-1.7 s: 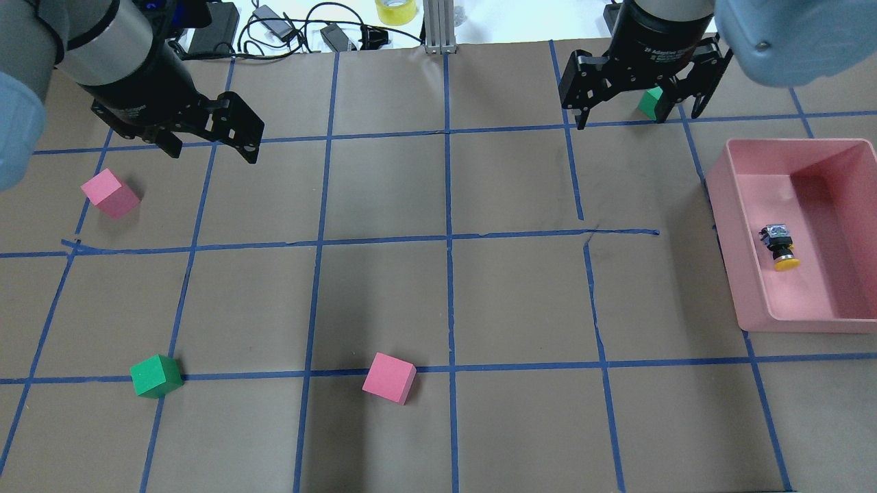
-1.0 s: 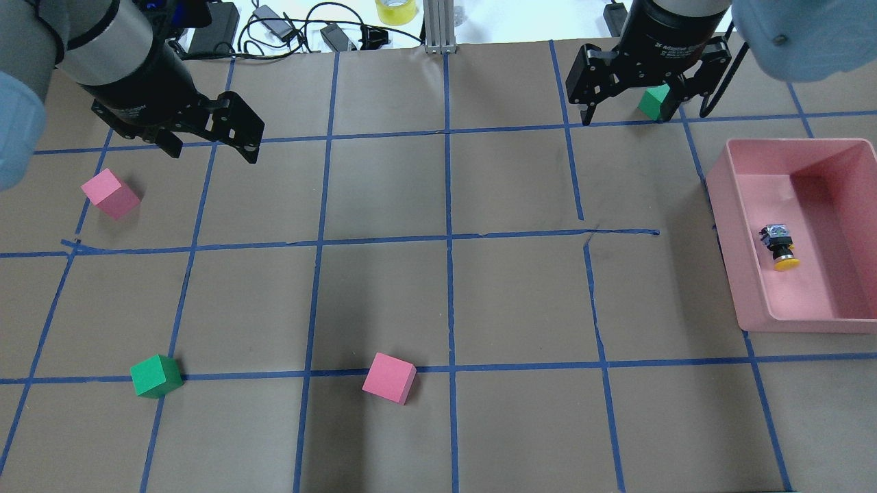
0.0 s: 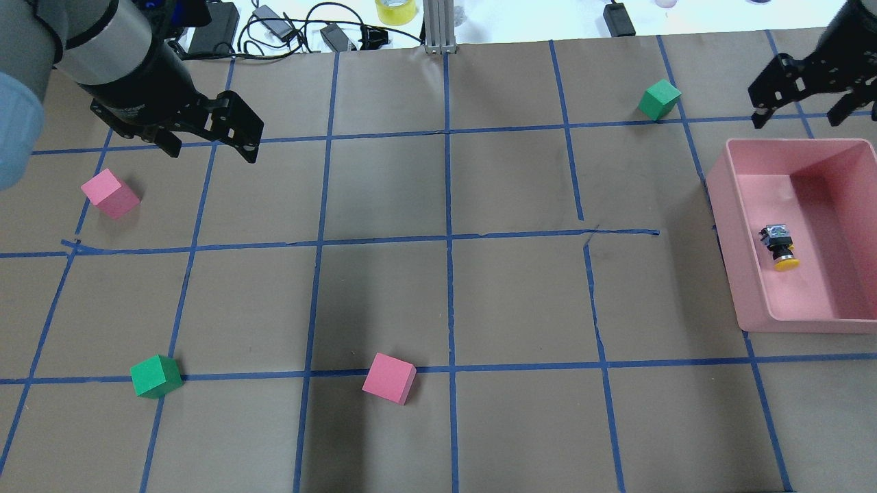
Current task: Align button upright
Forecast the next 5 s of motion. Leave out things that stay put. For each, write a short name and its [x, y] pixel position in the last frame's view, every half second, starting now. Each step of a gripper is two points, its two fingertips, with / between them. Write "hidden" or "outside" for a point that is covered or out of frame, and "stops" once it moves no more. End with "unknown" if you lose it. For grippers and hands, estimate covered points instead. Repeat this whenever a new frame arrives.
black push button with yellow cap: [780, 246] [780, 246] [780, 246] [780, 246] [780, 246] [780, 246] [780, 246] [783, 246] [790, 245] [803, 232] [810, 197]
robot's right gripper: [757, 121]/[828, 119] [788, 180]/[848, 176] [764, 209]/[816, 205] [755, 218]/[806, 214] [754, 221]/[804, 217] [752, 225]/[801, 221] [752, 230]/[801, 226] [753, 233]/[801, 228] [774, 236]/[798, 233] [781, 229]/[804, 226] [806, 188]/[830, 184]

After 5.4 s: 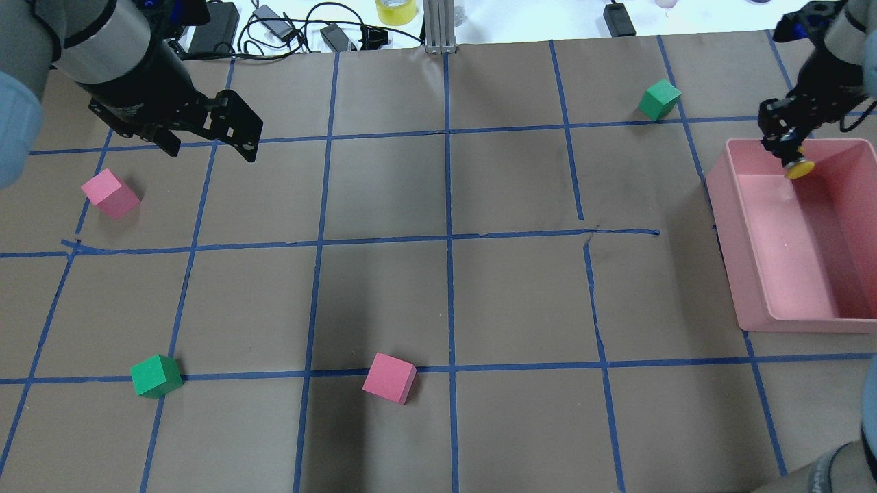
black push button with yellow cap: [792, 153] [647, 146] [514, 177] [453, 213] [438, 235] [439, 248] stops
robot's right gripper: [768, 144]/[792, 138] [624, 135]/[647, 131] [495, 164]/[518, 163] [435, 205]/[456, 205] [428, 225]/[449, 225] [429, 239]/[450, 238] [429, 240]/[450, 239] [418, 220]/[462, 219] [495, 162]/[552, 159] [577, 112]/[649, 105] [592, 116]/[669, 107]

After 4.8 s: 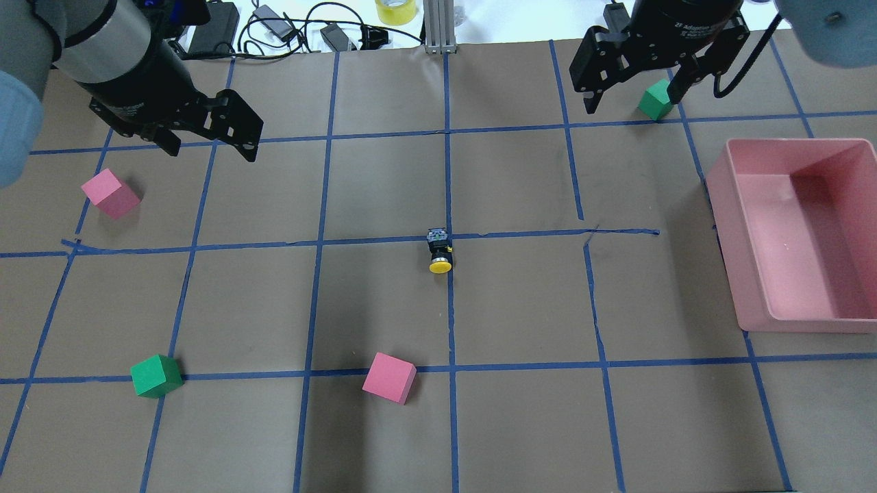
robot's left gripper: [180, 151]/[251, 155] [180, 151]/[251, 155] [180, 151]/[251, 155] [189, 154]/[257, 157] [251, 182]/[314, 185] [327, 213]/[387, 207] [367, 227]/[421, 215] [394, 240]/[445, 228] [402, 245]/[448, 234] [405, 245]/[451, 236] [415, 254]/[458, 247]
robot's right gripper: [591, 107]/[668, 99] [589, 132]/[665, 123] stops

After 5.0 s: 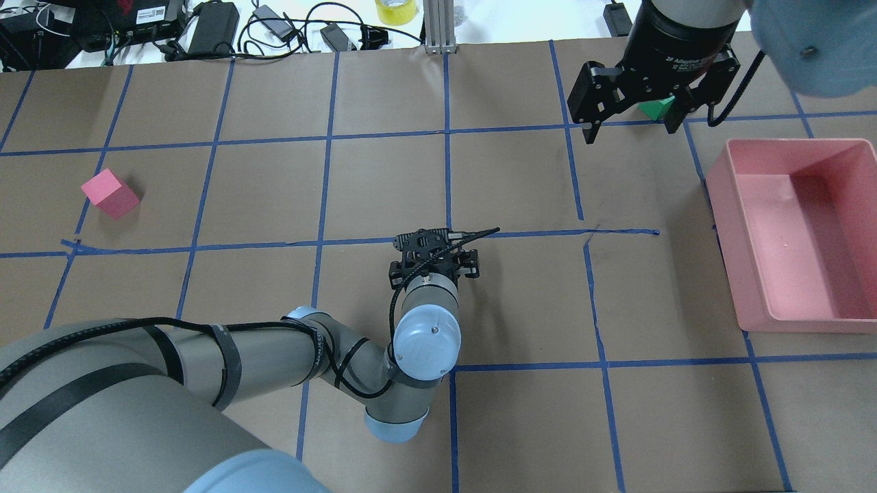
black push button with yellow cap: hidden [440, 251] hidden hidden hidden hidden [413, 253] [439, 251] [441, 240] [446, 235] [449, 232]
robot's left gripper: [414, 253]/[458, 246] [429, 255]/[451, 254] [422, 238]/[442, 237] [407, 218]/[429, 217] [374, 227]/[397, 226] [370, 258]/[393, 255] [406, 260]/[426, 247] [438, 260]/[452, 243] [438, 246]/[451, 229] [443, 244]/[456, 228] [448, 235]/[460, 219]

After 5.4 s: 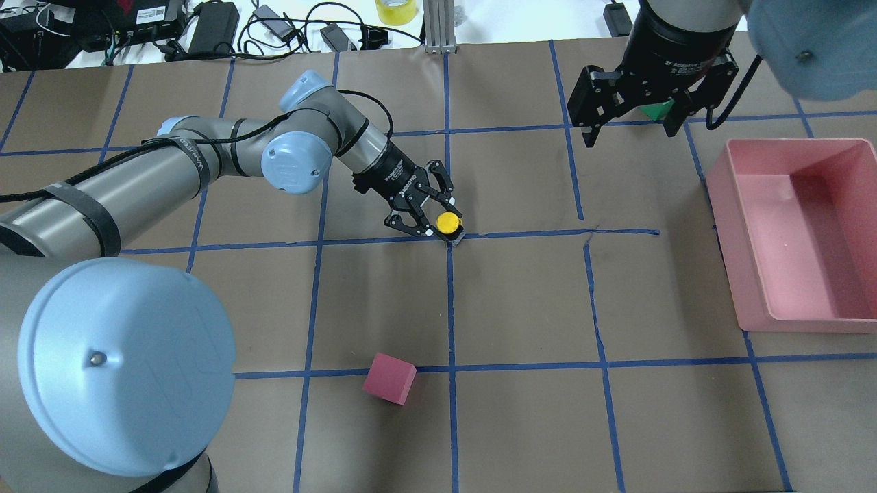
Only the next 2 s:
robot's left gripper: [446, 235]/[458, 217] [426, 227]/[454, 188] [360, 208]/[404, 172] [261, 188]/[326, 171] [217, 154]/[290, 150]

